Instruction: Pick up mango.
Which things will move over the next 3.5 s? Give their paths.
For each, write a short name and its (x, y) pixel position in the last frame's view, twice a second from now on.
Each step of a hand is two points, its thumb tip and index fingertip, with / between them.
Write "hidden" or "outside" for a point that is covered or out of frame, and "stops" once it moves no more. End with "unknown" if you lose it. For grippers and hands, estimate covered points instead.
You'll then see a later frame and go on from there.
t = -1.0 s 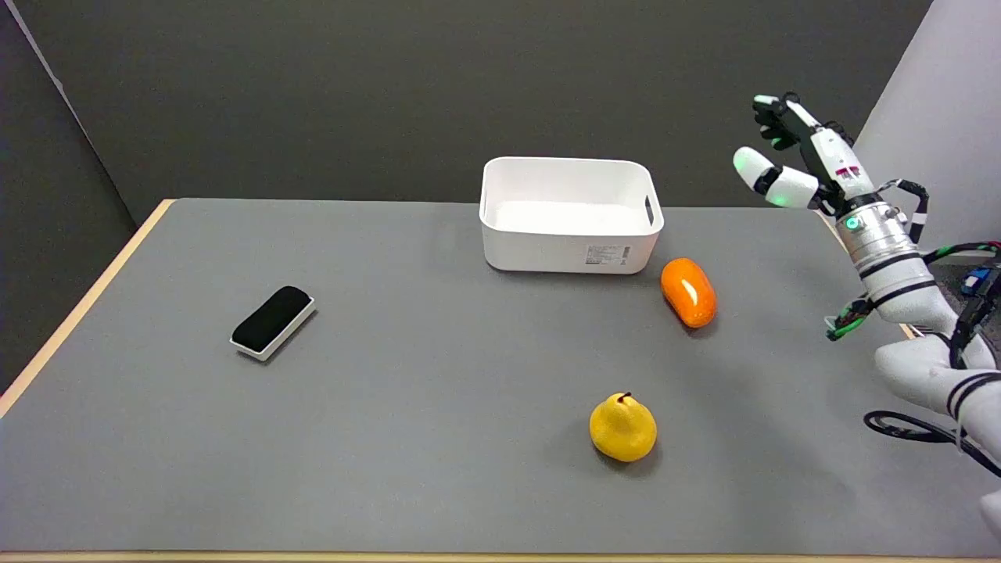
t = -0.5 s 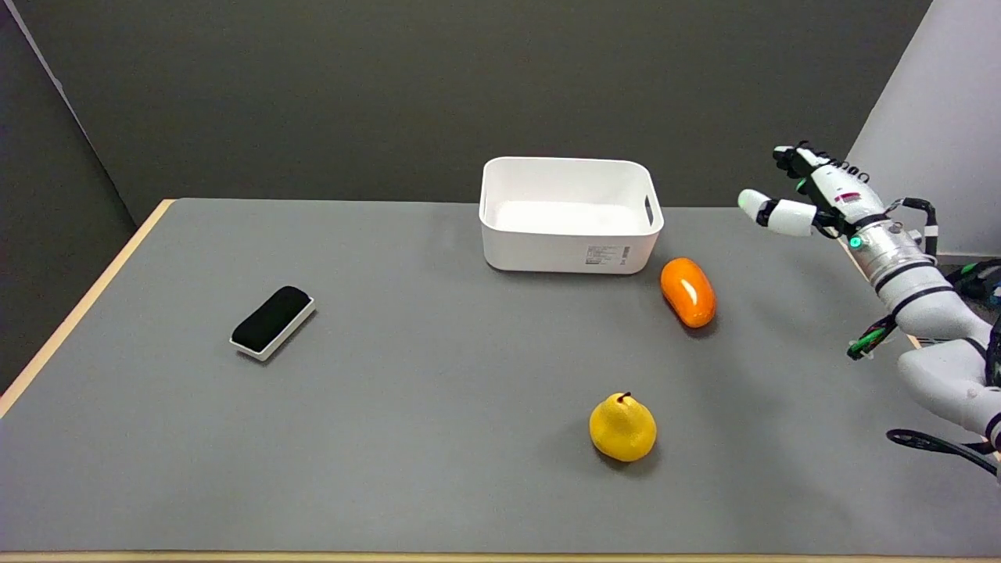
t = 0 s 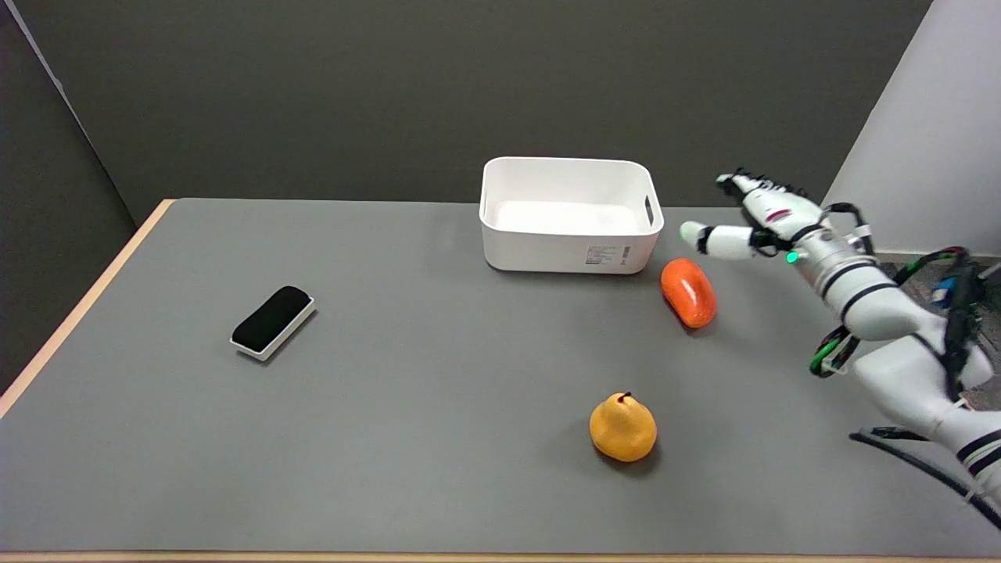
orange mango: (688, 292) (688, 292) (688, 292) (688, 292) (688, 292) (691, 285) (698, 267) (706, 249)
white robot hand: (685, 230)/(720, 180) (660, 253)/(708, 212) (653, 260)/(711, 222) (650, 267)/(712, 228) (645, 277)/(710, 236) (648, 279)/(712, 235) (660, 270)/(719, 220) (672, 261)/(727, 205)

